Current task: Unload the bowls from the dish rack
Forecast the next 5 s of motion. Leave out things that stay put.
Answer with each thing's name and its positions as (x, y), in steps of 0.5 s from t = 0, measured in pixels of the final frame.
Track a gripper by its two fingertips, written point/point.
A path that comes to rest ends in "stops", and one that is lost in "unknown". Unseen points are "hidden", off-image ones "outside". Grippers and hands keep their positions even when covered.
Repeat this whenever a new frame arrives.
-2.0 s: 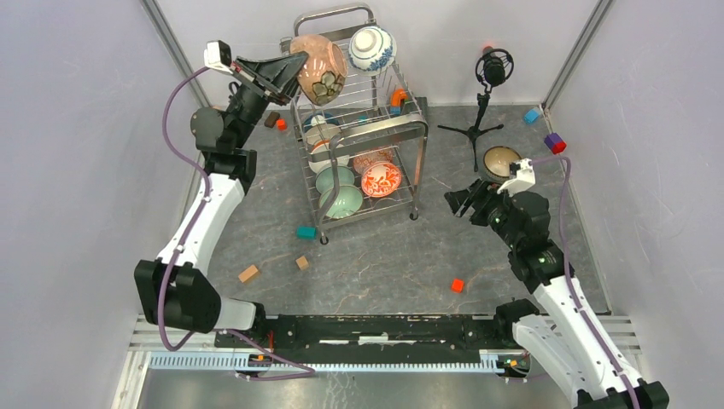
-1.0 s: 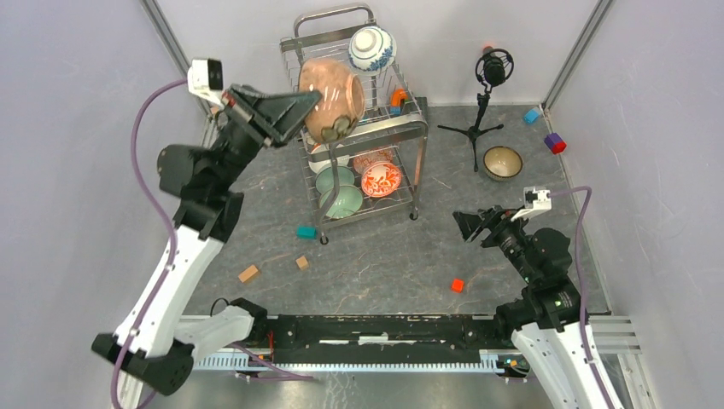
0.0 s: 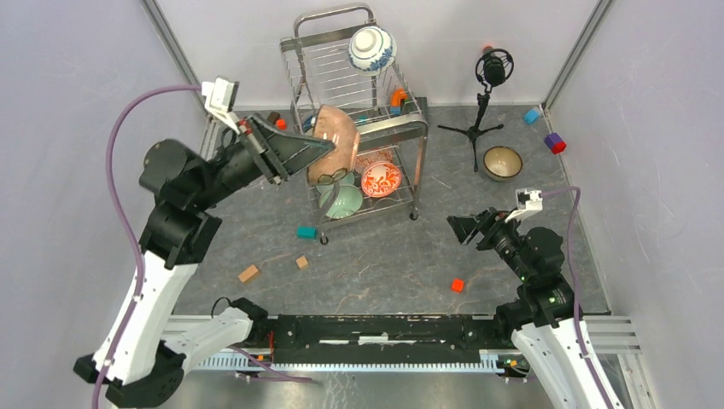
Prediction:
brown floral bowl: (334, 146) (371, 147) (379, 224) (357, 260) (362, 272) (376, 287) (377, 288) (377, 294) (382, 297) stops
robot's left gripper: (332, 142)/(332, 143) (373, 150)/(374, 151) (390, 243)/(391, 245) (375, 288)/(376, 291) (374, 296)/(374, 299) (379, 314)/(379, 316) (378, 313)/(378, 315) (372, 319)/(371, 321) (378, 322)/(377, 324) stops
robot's right gripper: (449, 217)/(469, 216) (451, 223)/(474, 222) (452, 227)/(476, 226) (448, 241)/(471, 238) (443, 242)/(465, 240) (429, 244)/(453, 237) (409, 272)/(432, 255) (399, 284)/(420, 265) (394, 283)/(413, 268) (399, 281)/(408, 273) (399, 282)/(401, 281)

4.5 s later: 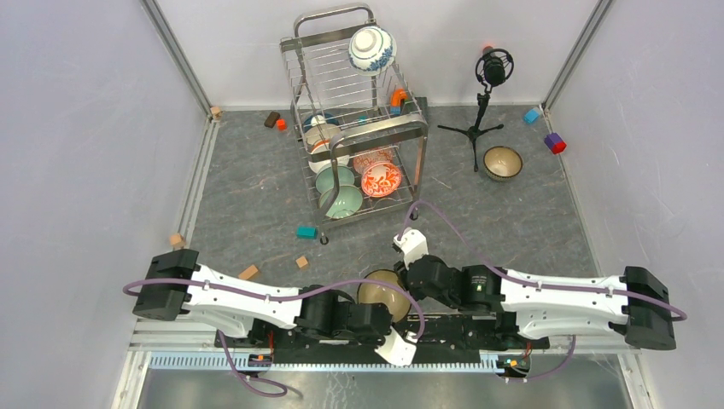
brown floral bowl: (385, 297) (385, 297) (388, 297) (400, 296) (403, 290) (406, 284) (405, 283) (402, 284) (402, 284) (401, 284) (388, 286)
robot's left gripper: (381, 322)/(380, 324) (381, 323)/(380, 325) (386, 314)/(382, 327) (387, 286)/(386, 323) (373, 261)/(395, 293) (359, 276)/(383, 275) (364, 280)/(382, 277) (374, 285)/(384, 283) (374, 287)/(382, 285) (376, 286)/(376, 286) (363, 289)/(363, 289)
robot's right gripper: (399, 281)/(408, 274) (399, 282)/(400, 281) (404, 281)/(404, 281) (414, 278)/(414, 278) (426, 270)/(426, 270) (429, 268)/(429, 268) (425, 269)/(425, 269) (422, 269)/(422, 269) (421, 269)/(421, 269) (420, 270)/(420, 270) (400, 271)/(424, 260)

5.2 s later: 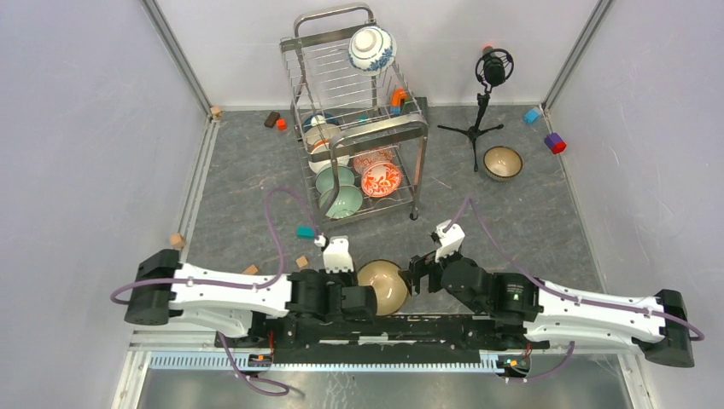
brown floral bowl: (381, 287) (327, 257) (306, 220) (289, 192) (270, 177) (251, 165) (235, 155) (243, 161) (251, 167) stops
robot's left gripper: (356, 286)/(356, 286) (302, 258)/(302, 258) (272, 229)/(272, 229) (269, 205)/(269, 205) (258, 198)/(258, 198) (238, 187)/(238, 187) (231, 176)/(231, 176) (232, 178)/(232, 178) (241, 184)/(241, 184) (240, 185)/(241, 184) (237, 184)/(246, 156)
robot's right gripper: (400, 271)/(427, 256) (408, 280)/(432, 264) (405, 282)/(428, 265) (407, 285)/(430, 266) (411, 279)/(435, 261) (410, 276)/(435, 259) (412, 271)/(438, 256) stops

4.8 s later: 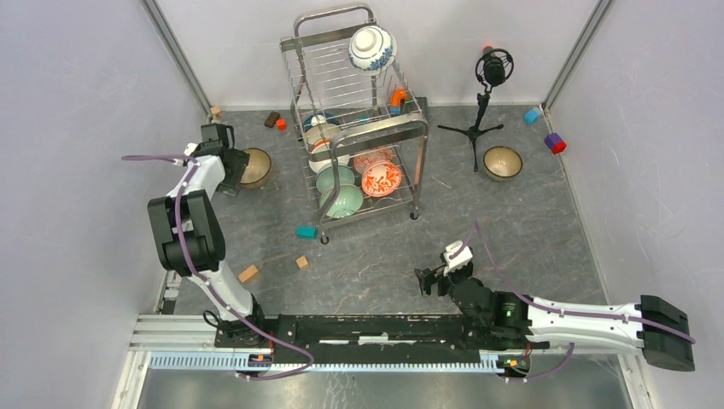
robot's left gripper: (237, 189)/(245, 166) (244, 176)/(256, 148) (256, 201)/(271, 178) (254, 202)/(269, 179) (261, 211)/(275, 189) (262, 209)/(276, 187) (264, 211)/(278, 188) (267, 212)/(281, 190) stops
robot's right gripper: (416, 269)/(443, 255) (416, 261)/(445, 247) (442, 182)/(478, 166) (427, 29)/(477, 27) outside/(461, 9) (412, 16)/(420, 26) (398, 30)/(406, 38) (387, 42)/(394, 49) (386, 44)/(390, 49) stops

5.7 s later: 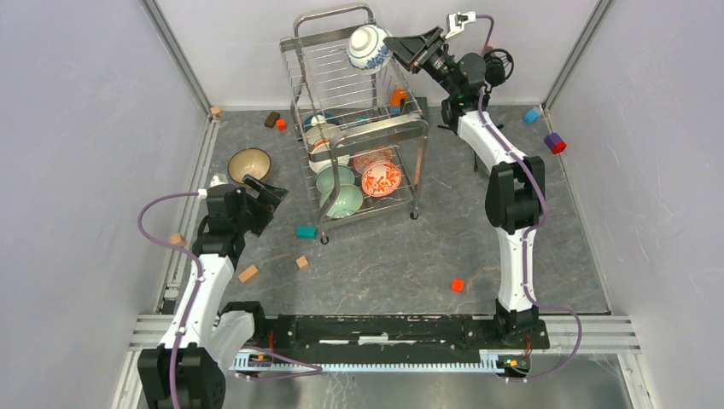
blue and white bowl: (370, 49) (370, 49) (370, 50) (370, 52) (370, 52) (370, 52) (365, 52) (354, 52) stops
robot's left gripper: (272, 214)/(286, 192) (272, 214)/(286, 192) (272, 214)/(286, 192) (272, 214)/(286, 192) (272, 214)/(286, 192) (272, 214)/(286, 192) (272, 214)/(286, 192) (246, 165)/(259, 142) (236, 101)/(250, 78) (294, 50)/(323, 37) (314, 39)/(344, 25)
robot's right gripper: (383, 41)/(383, 45) (383, 40)/(383, 43) (383, 42)/(383, 45) (383, 45)/(383, 49) (385, 46)/(386, 51) (386, 47)/(386, 50) (384, 47)/(384, 48) (377, 50)/(377, 51) (379, 49)/(380, 53) (384, 45)/(394, 49) (359, 50)/(379, 52)

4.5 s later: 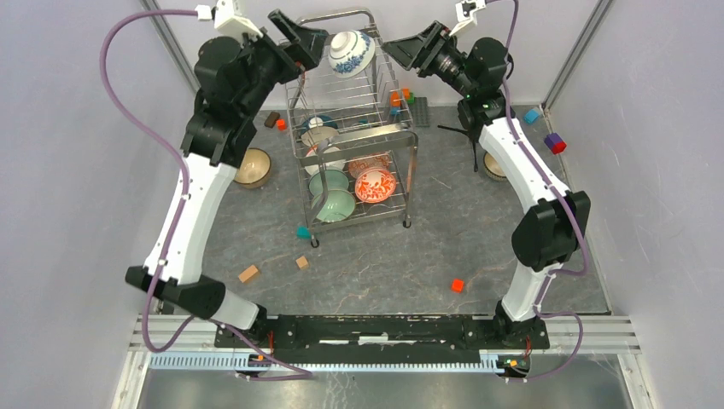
blue and white bowl: (352, 53) (350, 54) (347, 58) (342, 63) (342, 64) (342, 64) (342, 64) (342, 64) (342, 64) (343, 66) (351, 73)
robot's left gripper: (295, 47)/(325, 33) (315, 39)/(345, 25) (319, 39)/(347, 25) (319, 44)/(347, 30) (295, 44)/(324, 29) (266, 109)/(295, 98) (258, 193)/(286, 182) (277, 228)/(299, 217) (273, 229)/(294, 217) stops
robot's right gripper: (384, 45)/(396, 48) (358, 50)/(379, 52) (351, 51)/(375, 57) (354, 52)/(381, 57) (388, 66)/(418, 68) (430, 137)/(459, 136) (432, 207)/(457, 203) (408, 230)/(431, 216) (398, 197)/(422, 187) (409, 187)/(410, 187) (424, 200)/(425, 200)

